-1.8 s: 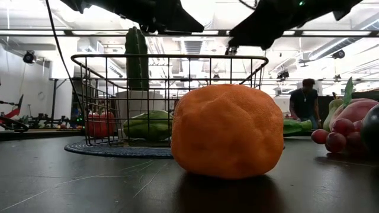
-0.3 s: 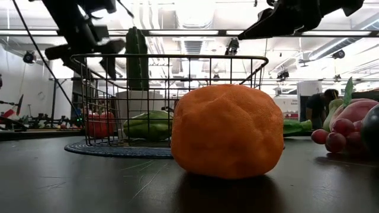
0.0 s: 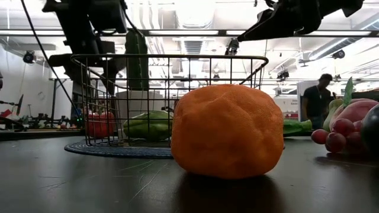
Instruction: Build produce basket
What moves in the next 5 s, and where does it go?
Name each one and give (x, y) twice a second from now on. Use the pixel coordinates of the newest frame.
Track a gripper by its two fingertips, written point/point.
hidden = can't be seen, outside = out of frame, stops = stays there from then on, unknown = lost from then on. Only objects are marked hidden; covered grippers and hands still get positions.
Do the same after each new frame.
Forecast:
left gripper: (113, 96)/(108, 93) (113, 101)/(107, 99) (107, 109)/(101, 108) (95, 112)/(92, 111) (97, 114)/(90, 112) (103, 116)/(95, 115) (103, 118)/(97, 116) (103, 120)/(99, 117) (104, 116)/(100, 114) (107, 104)/(98, 107) (110, 103)/(97, 111)

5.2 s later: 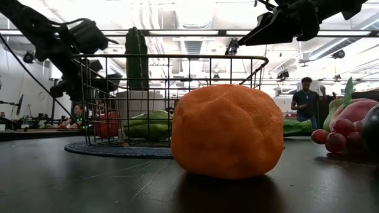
left gripper: (112, 106)/(98, 116) (114, 116)/(98, 122) (114, 114)/(98, 119) (110, 93)/(100, 97) (108, 83)/(102, 86) (108, 91)/(101, 93) (107, 103)/(99, 104) (106, 115)/(96, 115) (101, 122)/(93, 121) (102, 124)/(94, 123) (106, 122)/(97, 122)

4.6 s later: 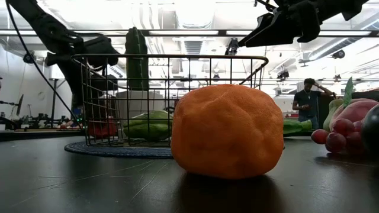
red bell pepper: (102, 127) (101, 127) (101, 126) (103, 125) (108, 123) (117, 125) (119, 125) (125, 125) (125, 124) (123, 124) (121, 124)
left gripper: (103, 125)/(94, 124) (107, 122)/(97, 121) (102, 122)/(93, 122) (97, 127)/(90, 125) (94, 126)/(89, 123) (102, 117)/(94, 116) (114, 118)/(104, 118) (123, 120)/(111, 126) (125, 116)/(113, 122) (121, 104)/(112, 106) (114, 106)/(109, 105)

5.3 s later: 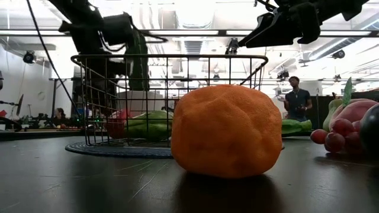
red bell pepper: (121, 124) (121, 124) (121, 119) (118, 97) (123, 67) (160, 5) (195, 19) (197, 22) (196, 22) (195, 24) (210, 63)
left gripper: (113, 116)/(107, 115) (112, 123)/(111, 119) (112, 124)/(114, 118) (109, 101)/(112, 95) (115, 69)/(117, 64) (152, 5)/(153, 0) (189, 18)/(185, 25) (190, 21)/(186, 28) (189, 20)/(185, 27) (187, 25)/(181, 28) (171, 8)/(165, 15)
right gripper: (238, 43)/(240, 46) (238, 43)/(240, 46) (238, 43)/(240, 46) (238, 43)/(240, 46) (238, 39)/(239, 43) (236, 20)/(232, 25) (219, 1)/(214, 11) (208, 0)/(205, 9) (202, 3)/(202, 14) (198, 7)/(201, 14) (210, 44)/(214, 49)

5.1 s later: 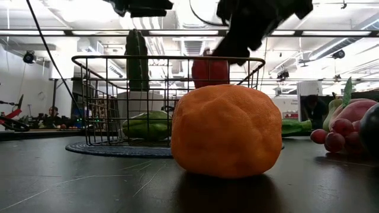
pink peach with leaf: (359, 121) (359, 121) (359, 121) (359, 121) (359, 121) (359, 121) (359, 121) (336, 105) (298, 77) (237, 8) (207, 32)
left gripper: (173, 5)/(166, 14) (171, 8)/(165, 22) (173, 5)/(166, 23) (176, 12)/(169, 29) (178, 9)/(171, 23) (179, 5)/(172, 17) (179, 4)/(172, 16) (179, 4)/(173, 15) (179, 4)/(173, 13) (176, 0)/(171, 5) outside
right gripper: (211, 55)/(215, 59) (213, 91)/(220, 92) (226, 61)/(230, 61) (244, 50)/(248, 51) (314, 68)/(329, 60) (344, 87)/(368, 80) (345, 103)/(368, 101) (332, 93)/(345, 94) (307, 64)/(305, 68) (247, 4)/(244, 7) (210, 23)/(214, 30)

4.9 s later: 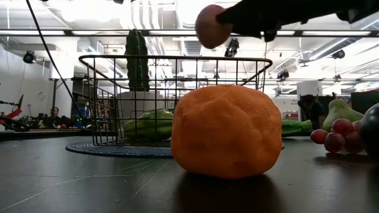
pink peach with leaf: (214, 27) (182, 52) (180, 85) (182, 120) stops
green lettuce leaf: (283, 127) (283, 127) (283, 127) (283, 127) (283, 127) (283, 127) (283, 127) (283, 127) (282, 127) (261, 80) (240, 34)
left gripper: outside outside outside outside (166, 0)/(158, 0) (166, 0)/(158, 0) (166, 0)/(158, 0) (166, 0)/(158, 0) (166, 0)/(158, 0) (173, 0)/(164, 0) (180, 0)/(170, 0)
right gripper: (217, 18)/(220, 26) (185, 44)/(189, 47) (185, 50)/(190, 53) (199, 34)/(205, 41) (222, 32)/(228, 38) (236, 71)/(248, 71) (253, 105)/(262, 105) (263, 126)/(270, 126) (265, 127)/(268, 127) (249, 74)/(252, 74) (234, 21)/(237, 21)

